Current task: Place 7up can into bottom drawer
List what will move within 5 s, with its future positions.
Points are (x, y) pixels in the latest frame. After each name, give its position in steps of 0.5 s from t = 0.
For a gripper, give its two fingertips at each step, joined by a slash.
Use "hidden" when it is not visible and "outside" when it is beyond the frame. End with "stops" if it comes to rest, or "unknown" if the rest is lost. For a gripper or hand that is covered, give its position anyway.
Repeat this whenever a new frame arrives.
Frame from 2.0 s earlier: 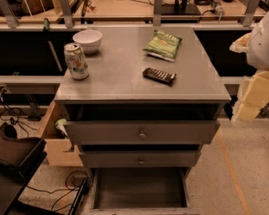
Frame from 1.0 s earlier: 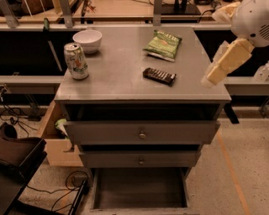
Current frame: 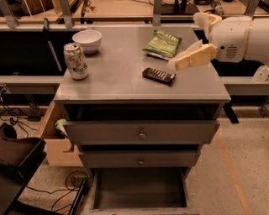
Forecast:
robot gripper: (169, 66)/(195, 17) (164, 64)/(190, 15) (160, 66)/(186, 16) (131, 69)/(157, 24) (106, 65)/(134, 29) (87, 62)/(115, 31) (73, 59)/(101, 30) (68, 63)/(96, 35) (59, 68)/(87, 38) (56, 63)/(75, 43) (55, 59)/(70, 45)

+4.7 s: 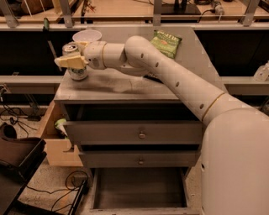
7up can: (75, 62) (73, 61) (72, 60) (74, 59) (63, 71) (66, 92) (106, 117) (135, 136) (141, 144) (150, 160) (159, 186)
robot gripper: (55, 61)/(71, 44) (55, 58)/(69, 45) (55, 57)/(68, 45) (56, 55)/(69, 42) (42, 70)/(55, 50) (43, 94)/(55, 69) (87, 118)/(97, 97) (119, 136)/(128, 118) (126, 143)/(134, 126) (136, 160)/(143, 143) (148, 187)/(151, 170)

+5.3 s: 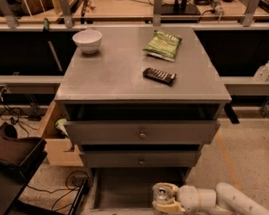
7up can: (162, 201) (158, 200) (155, 196) (152, 191) (153, 189) (154, 189) (150, 191) (148, 193) stops
robot gripper: (153, 204)/(154, 186) (149, 204)/(150, 188) (147, 199)/(147, 184) (145, 194)/(145, 180) (147, 191)/(147, 178) (147, 191)/(147, 179) (143, 194)/(143, 181) (141, 196)/(142, 183) (141, 196)/(141, 184) (140, 197)/(141, 185) (139, 200)/(140, 185)

